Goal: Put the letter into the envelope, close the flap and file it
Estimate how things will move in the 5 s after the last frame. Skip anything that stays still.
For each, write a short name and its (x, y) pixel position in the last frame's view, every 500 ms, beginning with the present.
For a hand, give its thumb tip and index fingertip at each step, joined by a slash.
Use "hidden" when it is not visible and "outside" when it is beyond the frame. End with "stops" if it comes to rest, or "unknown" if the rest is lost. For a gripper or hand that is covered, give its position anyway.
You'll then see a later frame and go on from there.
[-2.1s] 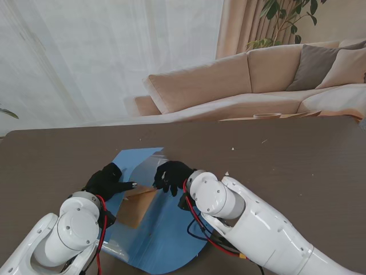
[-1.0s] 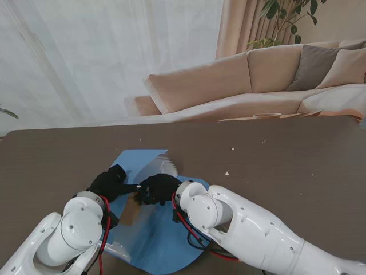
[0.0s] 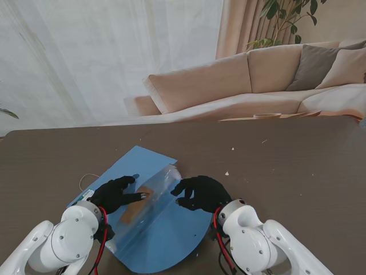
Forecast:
blue plastic file folder: (144, 209) (143, 209) (143, 209) (137, 204) (136, 203) (141, 203) (148, 203) (154, 204) (157, 207) (159, 208) (167, 209)
brown paper envelope: (130, 202) (128, 200) (127, 199) (120, 195) (119, 194) (127, 196) (137, 197) (148, 199) (159, 202) (164, 203) hidden
left robot hand: (146, 196)/(137, 177) (133, 195)/(129, 177) (118, 187)/(114, 169) (104, 181)/(98, 165) (100, 180)/(93, 165) (98, 181)/(91, 166) (104, 187)/(96, 175) (115, 199)/(107, 191) (122, 211)/(115, 204) (126, 215)/(120, 208) (134, 221)/(127, 214)
right robot hand: (176, 201)/(172, 193) (186, 217)/(174, 202) (191, 243)/(170, 214) (186, 243)/(165, 221) (185, 241)/(162, 221) (196, 230)/(178, 221) (207, 219)/(193, 219) (203, 207)/(192, 201) (185, 190)/(177, 162) (179, 186)/(180, 159) (180, 204)/(183, 188)

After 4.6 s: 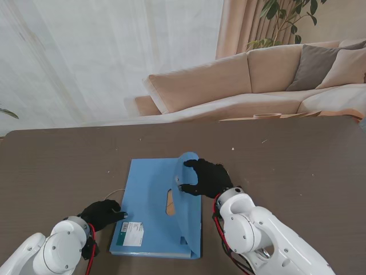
blue plastic file folder: (160, 207) (170, 210) (173, 210) (172, 208) (170, 207) stops
left robot hand: (127, 215)/(120, 209) (136, 223)/(130, 217) (139, 223)/(133, 217) (139, 223)/(134, 218) (139, 222)/(134, 217) (135, 217)/(132, 211) (115, 204)/(116, 194) (114, 222)/(120, 213) (117, 225)/(120, 214) (125, 211)/(120, 202) (129, 209)/(118, 198)
right robot hand: (180, 187)/(184, 164) (180, 210)/(183, 198) (188, 208)/(177, 193) (185, 209)/(174, 187) (183, 210)/(172, 185) (185, 213)/(172, 190) stops

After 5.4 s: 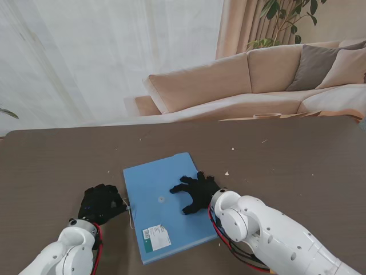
left robot hand: (129, 207)/(122, 203) (128, 210)/(135, 207) (130, 210)/(141, 207) (137, 209)/(149, 205) (144, 205)/(157, 199) (151, 204)/(161, 198) (154, 204)/(161, 199) (153, 203)/(162, 200) (156, 202)/(162, 199) (159, 203)/(163, 199) (162, 203)/(164, 199)

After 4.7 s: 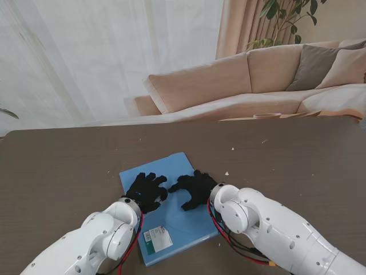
left robot hand: (160, 203)/(163, 199) (164, 202)/(165, 199) (153, 201)/(155, 192) (129, 206)/(128, 193) (114, 215)/(109, 208) (133, 217)/(135, 214) (144, 211)/(147, 205) (153, 206)/(158, 197) (156, 204)/(160, 199) stops

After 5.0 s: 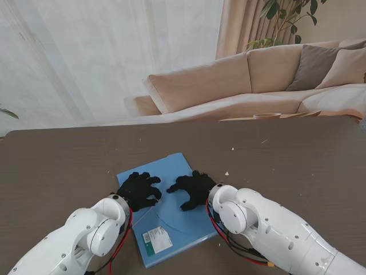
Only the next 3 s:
left robot hand: (158, 201)/(160, 198) (161, 201)/(161, 198) (164, 202)/(162, 199) (166, 201)/(163, 197) (159, 196)/(165, 181) (147, 204)/(153, 184) (144, 214)/(147, 193)
right robot hand: (181, 208)/(167, 191) (180, 208)/(167, 191) (180, 208)/(166, 191) (180, 208)/(167, 191) (181, 204)/(169, 187) (176, 200)/(169, 176) (170, 211)/(167, 184)

